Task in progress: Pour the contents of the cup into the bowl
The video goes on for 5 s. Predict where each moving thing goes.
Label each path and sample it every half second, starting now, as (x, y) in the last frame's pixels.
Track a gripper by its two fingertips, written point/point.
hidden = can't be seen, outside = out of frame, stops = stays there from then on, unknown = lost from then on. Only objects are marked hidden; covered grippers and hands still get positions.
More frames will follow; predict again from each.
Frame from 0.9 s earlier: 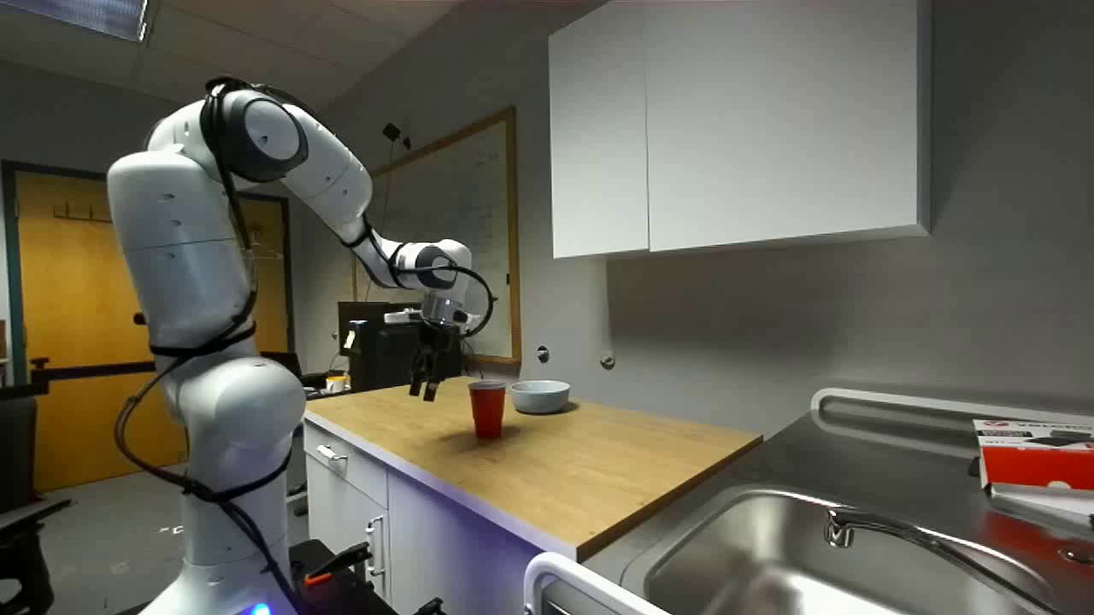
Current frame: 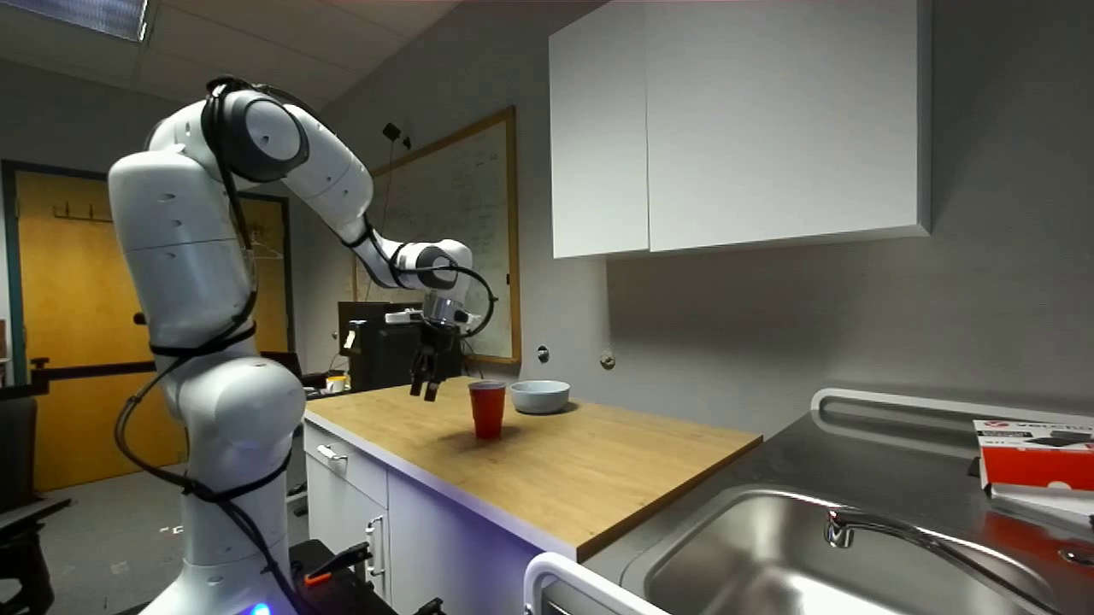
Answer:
red plastic cup: (487, 408) (487, 408) (487, 408) (487, 408) (490, 409) (494, 410) (501, 404) (506, 383) (516, 369) (526, 367) (530, 366)
gripper: (431, 401)/(416, 397) (446, 393)/(432, 388) (477, 376)/(466, 373) (499, 393)/(490, 389) (499, 420)/(493, 417) (503, 416)/(502, 416) (511, 412)/(510, 412) (506, 383)/(506, 383) (520, 370)/(520, 370) (530, 368)/(530, 368) (532, 364)/(532, 365)

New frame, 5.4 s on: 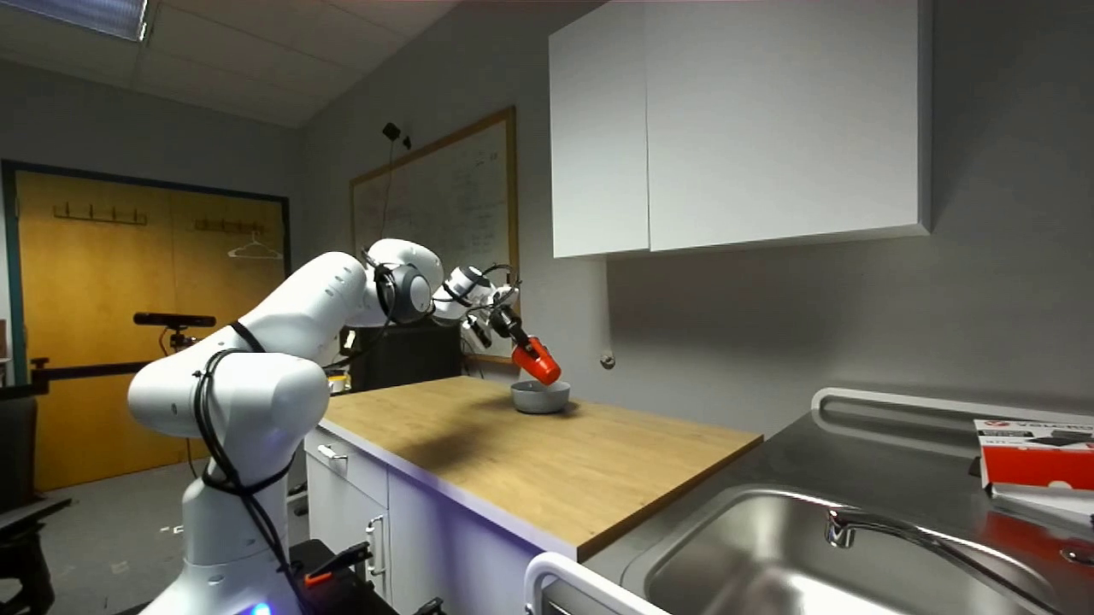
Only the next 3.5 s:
red plastic cup: (535, 360) (541, 361) (544, 361) (540, 352) (539, 341) (541, 333) (543, 325) (544, 321)
gripper: (538, 356)/(539, 357) (549, 353)/(550, 354) (544, 351)/(545, 352) (541, 341)/(542, 342) (539, 327)/(539, 328) (540, 317)/(540, 318) (540, 310)/(540, 311) (539, 307)/(540, 307)

